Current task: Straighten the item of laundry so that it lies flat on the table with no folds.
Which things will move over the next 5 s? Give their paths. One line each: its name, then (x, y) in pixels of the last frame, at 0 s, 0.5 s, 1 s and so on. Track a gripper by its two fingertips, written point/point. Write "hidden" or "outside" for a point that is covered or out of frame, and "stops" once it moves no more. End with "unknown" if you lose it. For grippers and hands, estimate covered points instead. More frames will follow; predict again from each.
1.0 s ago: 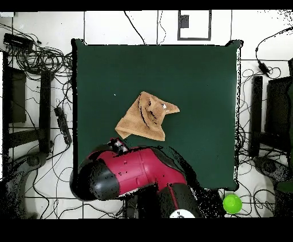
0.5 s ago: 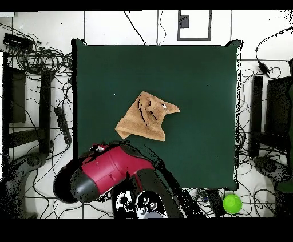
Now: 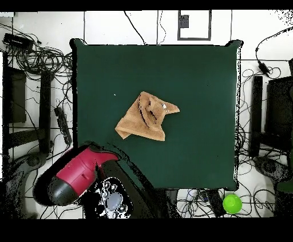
gripper: (80, 166)/(82, 156) (64, 169)/(66, 159) (63, 156)/(66, 146) (60, 147)/(63, 137) (57, 142)/(59, 132) (63, 132)/(65, 121) (69, 121)/(70, 109) (72, 113)/(74, 102) (71, 111)/(73, 100) (73, 108)/(75, 97) (75, 104)/(75, 93)

